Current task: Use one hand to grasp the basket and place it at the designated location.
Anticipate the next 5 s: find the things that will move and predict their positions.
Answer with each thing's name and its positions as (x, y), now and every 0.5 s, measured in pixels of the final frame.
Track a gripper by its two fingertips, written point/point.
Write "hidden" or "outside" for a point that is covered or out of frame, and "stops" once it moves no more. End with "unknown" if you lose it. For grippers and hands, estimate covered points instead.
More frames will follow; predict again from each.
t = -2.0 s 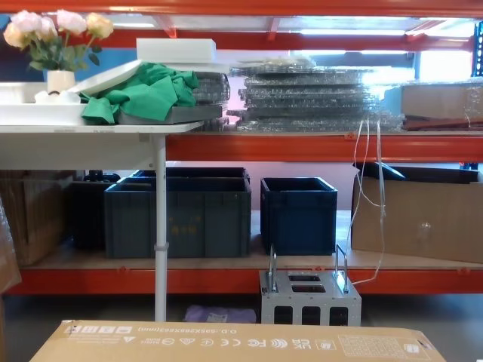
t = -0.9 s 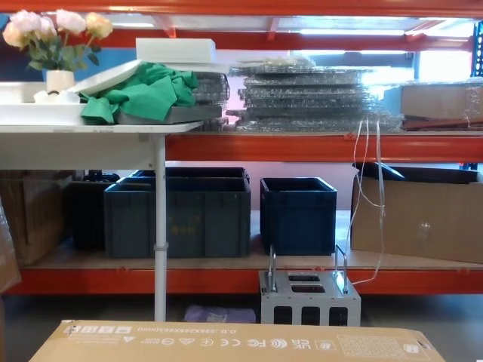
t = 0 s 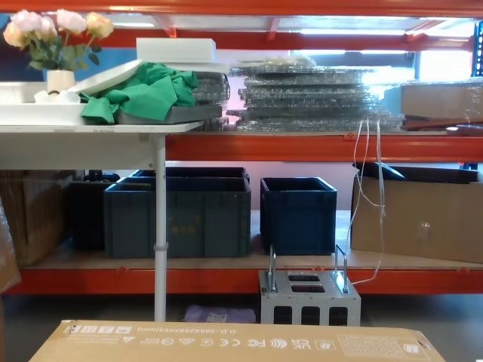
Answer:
clear plastic basket with red-brown handle: (469, 131) (464, 253) (444, 261) (429, 273) (416, 287) (397, 300) (377, 314) (357, 328) (336, 343) (339, 345) (343, 346)
black robot gripper: outside outside outside outside outside outside outside (461, 360)/(472, 360) (447, 360)/(458, 360) (448, 360)/(459, 360) (453, 360)/(464, 360)

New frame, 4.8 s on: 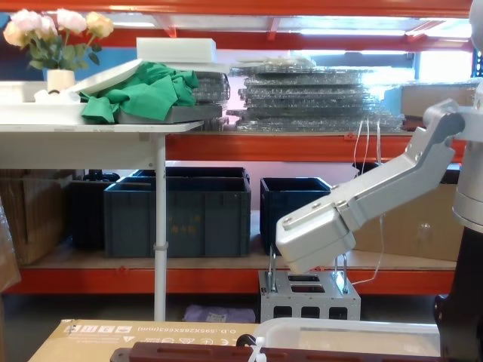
black robot gripper: (451, 360)/(462, 360) (456, 360)/(466, 360) (453, 360)/(463, 360) (442, 360)/(452, 360) (438, 360)/(449, 360) (436, 360)/(448, 360) (430, 360)/(453, 360) (424, 360)/(457, 360) (419, 354)/(464, 360) (427, 301)/(448, 360) (439, 270)/(466, 333)

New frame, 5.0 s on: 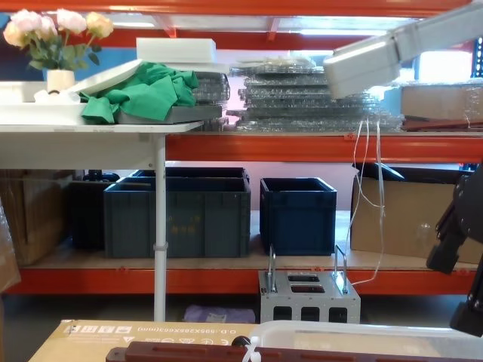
black robot gripper: (439, 270)/(466, 333) (448, 244)/(474, 299) (442, 260)/(468, 320) (425, 283)/(452, 349) (411, 305)/(438, 360) (409, 324)/(443, 360) (415, 340)/(450, 360) (420, 354)/(452, 360) (424, 360)/(452, 360) (430, 360)/(448, 360) (434, 360)/(445, 360)

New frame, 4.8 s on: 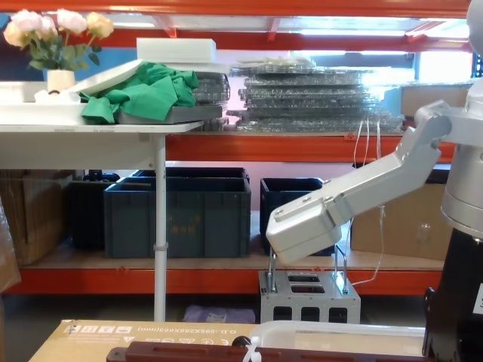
clear plastic basket with red-brown handle: (338, 347) (340, 340) (347, 322) (378, 302) (402, 284) (428, 270) (461, 262) hidden hidden hidden hidden
black robot gripper: (435, 360)/(445, 360) (434, 360)/(444, 360) (436, 355)/(446, 360) (462, 314)/(471, 321) outside outside outside outside outside outside outside

